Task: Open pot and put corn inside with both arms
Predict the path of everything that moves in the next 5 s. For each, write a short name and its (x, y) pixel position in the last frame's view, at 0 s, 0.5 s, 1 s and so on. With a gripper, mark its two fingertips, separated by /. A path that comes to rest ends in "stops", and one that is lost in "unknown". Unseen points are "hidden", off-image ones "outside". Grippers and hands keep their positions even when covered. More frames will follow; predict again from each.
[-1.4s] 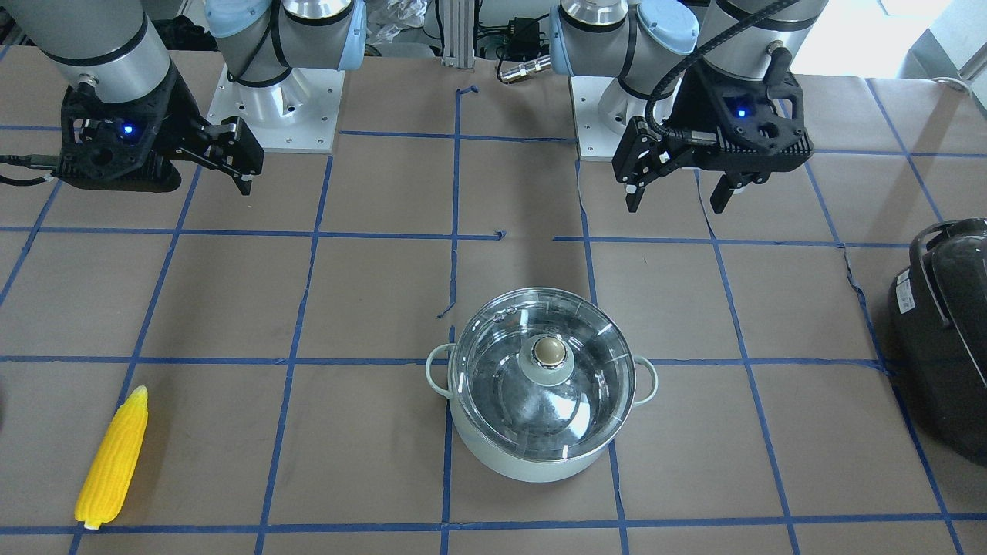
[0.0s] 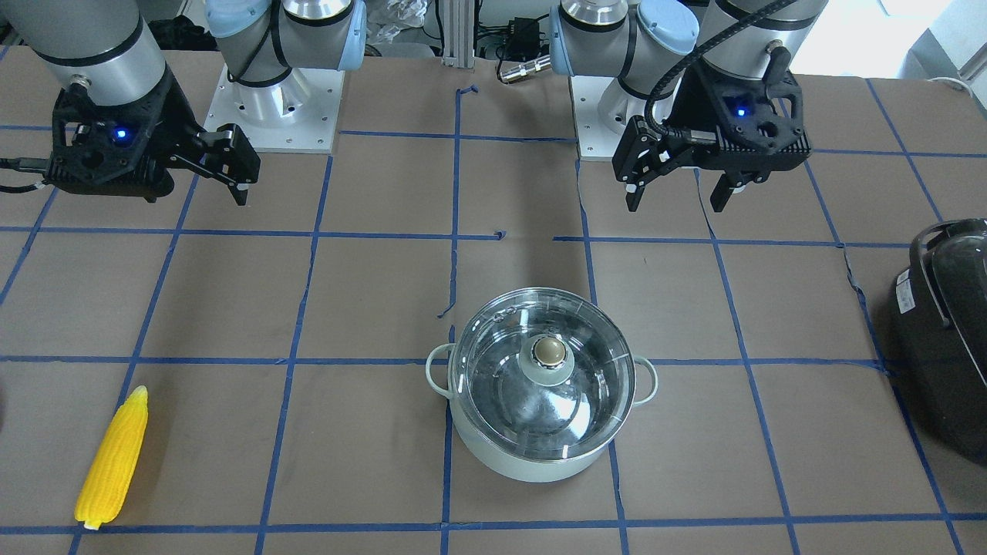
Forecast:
yellow corn cob: (114, 458) (114, 458) (114, 458) (114, 458) (114, 458) (114, 458) (114, 458) (114, 458) (117, 458) (122, 460) (140, 468)
glass pot lid with knob: (544, 372) (544, 372) (544, 372) (544, 372) (544, 372) (544, 372) (544, 372) (544, 372) (544, 372) (560, 371) (683, 385)
robot's left gripper: (710, 209)/(634, 208) (711, 209)/(634, 208) (711, 210)/(634, 209) (707, 237)/(633, 239) (650, 319)/(578, 326) (600, 355)/(530, 359) (586, 357)/(521, 360) (581, 353)/(521, 356) (568, 354)/(531, 356) (578, 350)/(541, 351) (697, 364)/(658, 366)
robot's right gripper: (243, 200)/(161, 198) (243, 201)/(161, 198) (242, 201)/(160, 198) (219, 235)/(131, 231) (174, 310)/(92, 303) (157, 404)/(85, 395) (163, 453)/(98, 443) (158, 458)/(94, 447) (162, 461)/(103, 451) (146, 462)/(116, 457) (163, 466)/(131, 463)

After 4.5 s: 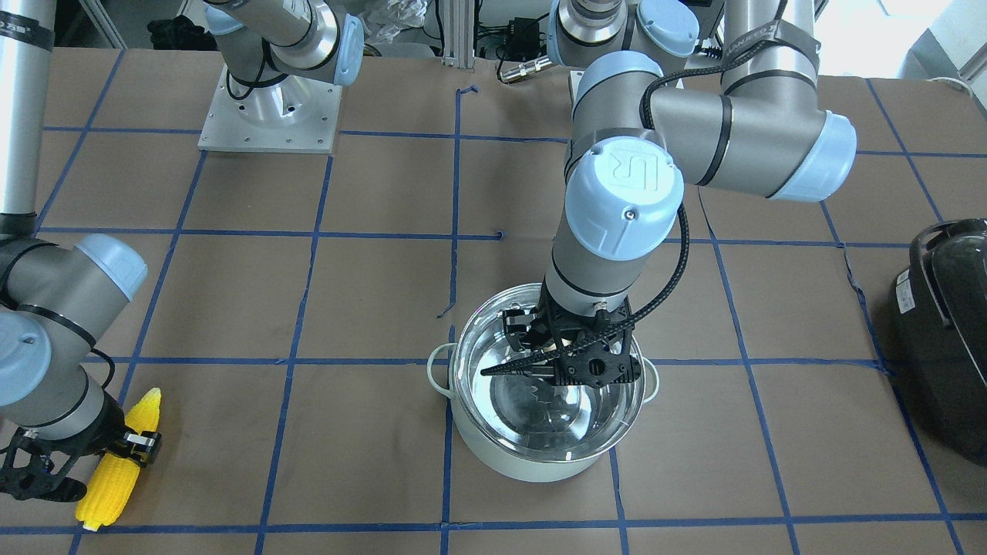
yellow corn cob: (120, 459) (138, 468) (268, 452) (435, 417) (551, 386) (546, 389) stops
glass pot lid with knob: (549, 370) (672, 384) (753, 386) (782, 381) (766, 374) (756, 378) (748, 381) stops
robot's left gripper: (575, 351)/(538, 353) (682, 363)/(643, 365) (809, 372)/(772, 373) (805, 368)/(773, 369) (784, 361)/(755, 362) (772, 364)/(744, 365) (789, 364)/(738, 365) (805, 344)/(742, 343) (726, 297)/(652, 297) (661, 230)/(583, 229) (665, 211)/(586, 209)
robot's right gripper: (147, 461)/(117, 456) (154, 466)/(123, 463) (294, 439)/(264, 443) (489, 380)/(464, 386) (563, 365)/(542, 374) (573, 354)/(527, 375) (541, 349)/(474, 374) (400, 294)/(320, 306) (292, 244)/(208, 244) (264, 211)/(183, 207) (262, 200)/(182, 194)

